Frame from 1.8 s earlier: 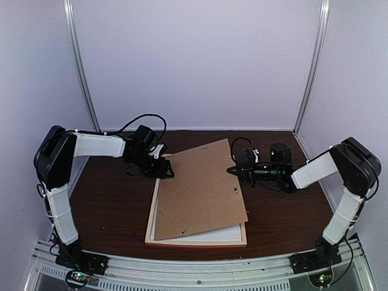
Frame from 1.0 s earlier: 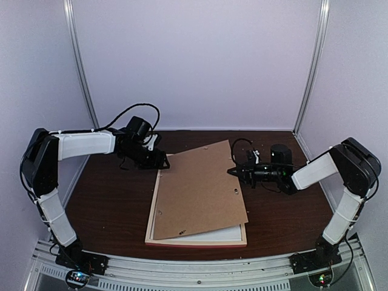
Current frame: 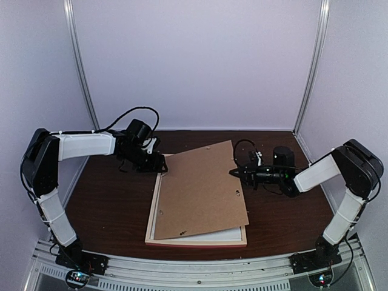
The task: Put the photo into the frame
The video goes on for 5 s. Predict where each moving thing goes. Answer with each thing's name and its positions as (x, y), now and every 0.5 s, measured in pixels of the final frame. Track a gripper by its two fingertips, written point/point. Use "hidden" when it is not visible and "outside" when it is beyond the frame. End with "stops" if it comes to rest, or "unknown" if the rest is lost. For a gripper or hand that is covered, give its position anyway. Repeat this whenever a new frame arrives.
brown backing board: (201, 192) (201, 192) (200, 193) (198, 193) (197, 194) (196, 195) (195, 197) stops
robot's left gripper: (153, 170)/(167, 170) (153, 171)/(167, 171) (153, 171)/(166, 171) (152, 174)/(166, 174) (152, 180)/(165, 180) (152, 182)/(166, 182) (153, 186)/(166, 185) stops
robot's right gripper: (230, 172)/(230, 172) (230, 172)/(230, 172) (229, 175)/(229, 175) (228, 176)/(228, 176) (227, 176)/(227, 177) (227, 180)/(227, 180) (225, 187)/(228, 191) (223, 187)/(229, 192) (218, 187)/(231, 193) (217, 188)/(234, 192) (221, 184)/(239, 186)

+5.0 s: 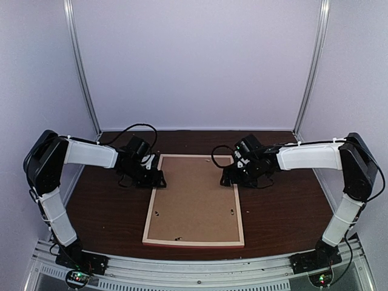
robot's left gripper: (152, 186)/(165, 185) (150, 186)/(164, 186) (149, 186)/(163, 186) (149, 186)/(163, 186) (149, 186)/(163, 186) (149, 187)/(162, 187) (145, 185)/(159, 185) (145, 183)/(160, 183) (146, 184)/(160, 184) (152, 176)/(167, 177) (155, 170)/(170, 171)
robot's right gripper: (221, 184)/(239, 185) (213, 173)/(231, 171) (214, 178)/(231, 174) (214, 179)/(232, 175) (214, 180)/(231, 176) (215, 181)/(232, 178) (222, 177)/(240, 175) (229, 188)/(246, 186) (228, 191)/(244, 190) (225, 191)/(242, 190) (219, 180)/(237, 180)

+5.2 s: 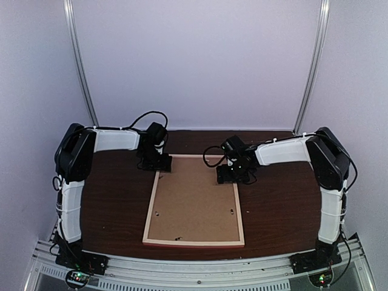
robot's left gripper: (155, 170)/(170, 171) (154, 171)/(169, 172) (153, 174)/(167, 175) (149, 178)/(164, 179) (149, 185)/(158, 186) (154, 186)/(158, 187) stops
robot's right gripper: (219, 180)/(237, 179) (219, 179)/(236, 179) (225, 178)/(242, 178) (226, 178)/(242, 178) (226, 178)/(242, 178) (226, 178)/(242, 178) stops

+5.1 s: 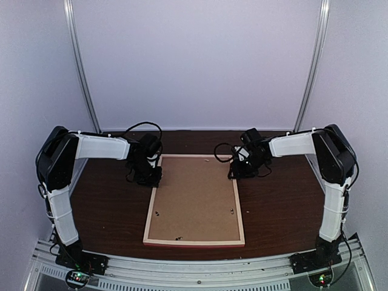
robot's right gripper: (229, 178)/(238, 177) (229, 180)/(237, 178) (230, 179)/(236, 178) (229, 179)/(237, 178) (231, 184)/(245, 184) (232, 199)/(248, 196) (229, 206)/(244, 203) (229, 210)/(242, 206) (232, 209)/(239, 207) (232, 209)/(239, 207) (232, 212)/(238, 210)

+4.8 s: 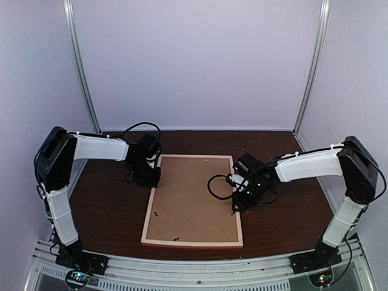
brown backing board: (193, 200) (193, 200) (193, 200) (194, 200) (198, 201) (201, 202) stops
wooden picture frame: (193, 201) (193, 201) (193, 201) (194, 202) (198, 202) (201, 202) stops
robot's left gripper: (154, 187)/(157, 187) (154, 186)/(156, 187) (154, 186)/(156, 187) (153, 187)/(157, 187) (153, 188)/(158, 188) (153, 184)/(164, 184) (156, 181)/(166, 182) (156, 182)/(163, 183) stops
robot's right gripper: (233, 211)/(238, 208) (231, 214)/(238, 211) (229, 214)/(239, 211) (232, 203)/(241, 202) (234, 198)/(238, 198) (240, 196)/(243, 196) stops

